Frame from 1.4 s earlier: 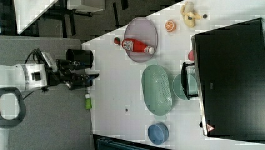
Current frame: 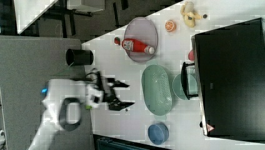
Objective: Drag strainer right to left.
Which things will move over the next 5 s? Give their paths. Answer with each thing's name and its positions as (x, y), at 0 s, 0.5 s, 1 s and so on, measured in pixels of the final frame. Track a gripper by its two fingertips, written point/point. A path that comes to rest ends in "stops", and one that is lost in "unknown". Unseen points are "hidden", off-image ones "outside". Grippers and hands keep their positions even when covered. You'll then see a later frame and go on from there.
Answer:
green oval strainer: (157, 90) (157, 90) (156, 90) (155, 90) (152, 90) (141, 91) (131, 92) (124, 92) (117, 92) (112, 92) (109, 92)
black robot gripper: (130, 86)/(135, 103) (143, 78)/(147, 95) (150, 77)/(153, 93) (152, 79)/(154, 95) (152, 82)/(153, 97) (141, 84)/(142, 99) (132, 85)/(133, 100) (125, 86)/(126, 100) (118, 87)/(119, 101) (114, 86)/(115, 99) (107, 86)/(109, 99)

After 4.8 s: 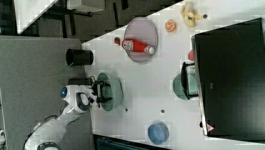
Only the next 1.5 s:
black robot gripper: (111, 85)/(113, 99) (102, 86)/(105, 99) (91, 83)/(96, 97) (77, 66)/(87, 85)

